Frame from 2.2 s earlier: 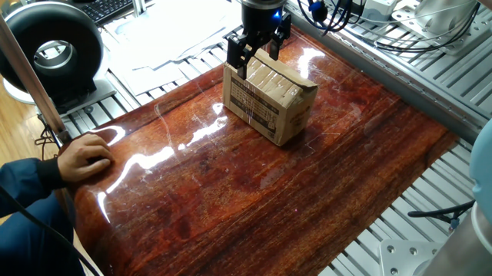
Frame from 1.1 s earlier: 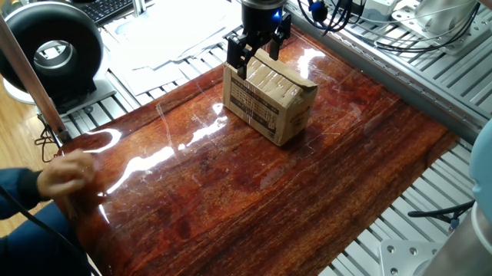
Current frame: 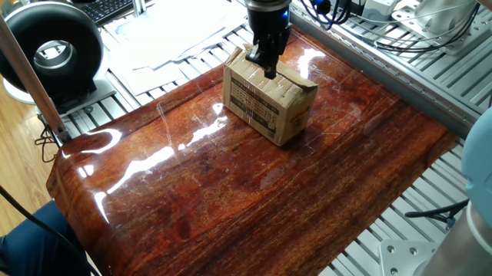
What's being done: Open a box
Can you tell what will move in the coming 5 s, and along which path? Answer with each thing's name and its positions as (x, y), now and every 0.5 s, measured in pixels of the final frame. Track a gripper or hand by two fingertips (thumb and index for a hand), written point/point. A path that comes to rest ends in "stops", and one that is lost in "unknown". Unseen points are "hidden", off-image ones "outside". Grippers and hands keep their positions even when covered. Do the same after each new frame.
round yellow tape measure: hidden hidden hidden hidden (67, 173) (75, 166) stops
hand on the left: outside outside outside outside (70, 158)/(86, 162) (79, 150)/(94, 159) (80, 151)/(96, 159) stops
hand on the right: outside outside outside (15, 247)/(34, 248) outside (6, 224)/(22, 224) outside outside outside outside outside
gripper: (271, 76)/(271, 76) (278, 73)/(278, 73) (285, 66)/(286, 65) (279, 71)/(279, 70) (278, 67)/(278, 67) (275, 72)/(276, 72) (272, 79)/(272, 79) (272, 84)/(272, 84) (265, 86)/(265, 86) (255, 88)/(255, 87) (247, 87)/(248, 87)

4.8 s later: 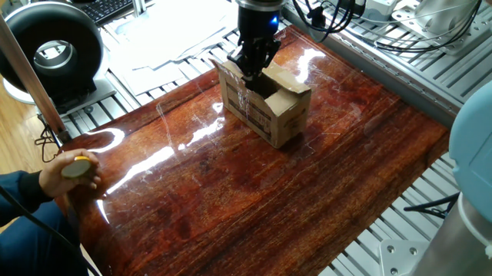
round yellow tape measure: (77, 168) (77, 168) (78, 169) (43, 182) hidden (11, 271) (5, 274) (9, 274) hidden hidden hidden
hand on the left: (82, 152)/(98, 161) (83, 152)/(98, 162) (83, 152)/(98, 162) (49, 170)/(66, 176) (40, 267)/(52, 268) (37, 273)/(51, 271) outside outside outside outside (90, 199)/(103, 207)
hand on the right: outside outside outside (17, 250)/(34, 256) (12, 258)/(35, 251) (34, 260)/(53, 255) (22, 267)/(43, 267) (32, 266)/(53, 263) (27, 274)/(48, 274) outside outside
gripper: (250, 87)/(250, 87) (243, 87)/(243, 87) (239, 87)/(239, 87) (238, 89)/(238, 88) (239, 91)/(239, 91) (237, 92)/(238, 92) (237, 92)/(238, 92) (246, 88)/(247, 88) (256, 82)/(256, 82) (260, 80)/(260, 80) (259, 79)/(260, 79)

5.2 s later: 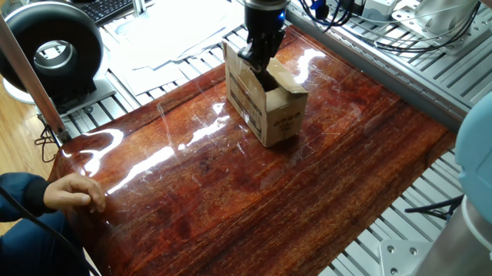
brown cardboard box: (265, 95) (264, 97) (262, 97) (260, 97) (258, 97) (257, 97) (255, 97) (258, 96) (260, 95) (263, 94) (265, 94)
hand on the left: (90, 199)/(103, 207) (93, 201)/(105, 209) (94, 195)/(105, 203) (100, 176)/(110, 184) (109, 160)/(116, 165) stops
hand on the right: outside outside outside outside outside outside (217, 128)/(237, 134) (217, 148)/(236, 150) (218, 168)/(235, 165) (218, 189)/(234, 180) (231, 153)/(254, 147)
gripper: (259, 78)/(259, 77) (243, 79)/(244, 78) (234, 81)/(235, 80) (230, 80)/(230, 80) (227, 82)/(227, 82) (225, 84)/(225, 84) (227, 87)/(227, 87) (231, 88)/(231, 88) (236, 85)/(236, 85) (243, 72)/(244, 72) (251, 66)/(251, 66)

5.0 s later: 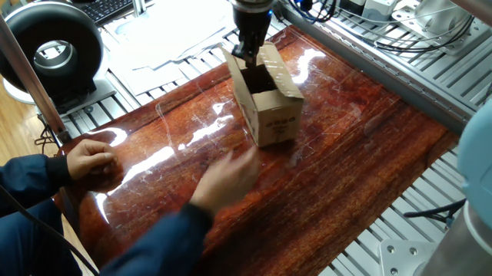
hand on the left: (112, 157)/(116, 161) (112, 157)/(116, 161) (112, 158)/(116, 161) (112, 158)/(116, 162) (112, 157)/(116, 162) (112, 157)/(116, 162) (112, 157)/(116, 162) (113, 157)/(116, 162) (114, 156)/(118, 161) (145, 130)/(151, 121) (198, 108)/(214, 86)
hand on the right: (231, 153)/(254, 147) (240, 129)/(258, 117) (243, 124)/(258, 109) stops
gripper: (250, 66)/(251, 66) (256, 69)/(256, 69) (258, 74)/(259, 74) (264, 78)/(264, 78) (280, 83)/(280, 82) (295, 82)/(295, 82) (300, 72)/(300, 72) (293, 72)/(293, 72) (293, 75)/(293, 74) (299, 82)/(299, 82) (305, 76)/(305, 76)

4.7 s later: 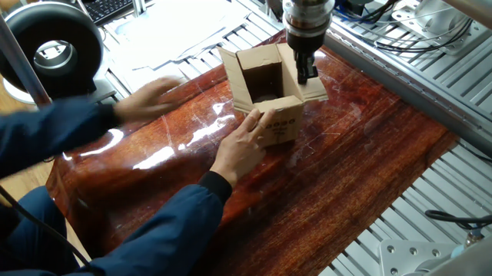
hand on the left: (174, 106)/(182, 81) (214, 110)/(234, 90) (229, 106)/(247, 88) (233, 104)/(250, 86) (236, 102)/(249, 83) (238, 101)/(249, 83) (239, 101)/(250, 84) (239, 99)/(249, 84) (238, 95)/(246, 82) (238, 91)/(244, 81) (238, 92)/(242, 83)
hand on the right: (241, 126)/(257, 110) (241, 126)/(256, 110) (240, 126)/(256, 109) (200, 135)/(214, 138) (180, 150)/(192, 152) (178, 153)/(189, 153) stops
gripper: (302, 81)/(302, 81) (303, 74)/(303, 73) (299, 72)/(299, 72) (302, 71)/(302, 70) (300, 73)/(300, 73) (295, 77)/(295, 77) (297, 77)/(297, 77) (299, 68)/(299, 67) (285, 70)/(285, 70) (270, 84)/(270, 84) (265, 93)/(265, 93)

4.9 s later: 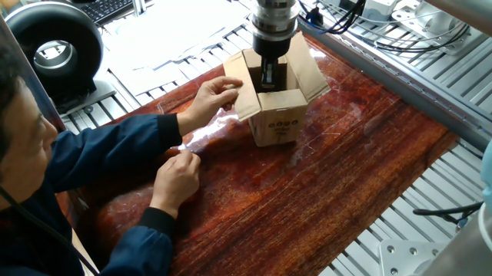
hand on the right: (180, 154)/(190, 152) (180, 155)/(190, 153) (184, 156)/(198, 150) (189, 156)/(206, 147) (191, 156)/(209, 146) (190, 156)/(204, 148) (189, 156)/(200, 150) stops
gripper: (266, 91)/(266, 90) (266, 97)/(266, 97) (267, 97)/(267, 97) (264, 103)/(264, 102) (272, 108)/(272, 107) (279, 113)/(279, 113) (281, 116)/(281, 116) (281, 118)/(281, 117) (285, 112)/(285, 111) (287, 91)/(287, 91) (283, 77)/(284, 77)

